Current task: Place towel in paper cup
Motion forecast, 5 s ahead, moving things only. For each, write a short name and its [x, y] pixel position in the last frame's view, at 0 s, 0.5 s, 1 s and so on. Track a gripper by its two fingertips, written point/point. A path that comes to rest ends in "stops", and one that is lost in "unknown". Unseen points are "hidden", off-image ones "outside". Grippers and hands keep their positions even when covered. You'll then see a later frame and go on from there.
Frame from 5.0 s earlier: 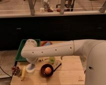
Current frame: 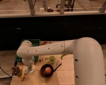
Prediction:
blue-grey towel: [29, 70] [29, 70] [29, 70] [29, 70] [29, 71] [29, 72] [29, 74] [28, 76] [28, 77] stops
robot gripper: [28, 69]/[31, 68] [28, 69]/[31, 68] [28, 69]/[31, 68] [26, 69]/[32, 68] [24, 69]/[33, 68] [22, 69]/[34, 67] [22, 69]/[35, 67] [22, 69]/[35, 67] [22, 69]/[36, 67] stops

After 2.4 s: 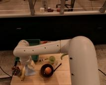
blue-grey towel: [29, 71] [29, 73] [29, 75] [28, 77] stops
robot gripper: [22, 69]/[34, 67] [22, 69]/[35, 67] [22, 69]/[35, 67] [22, 69]/[36, 67] stops

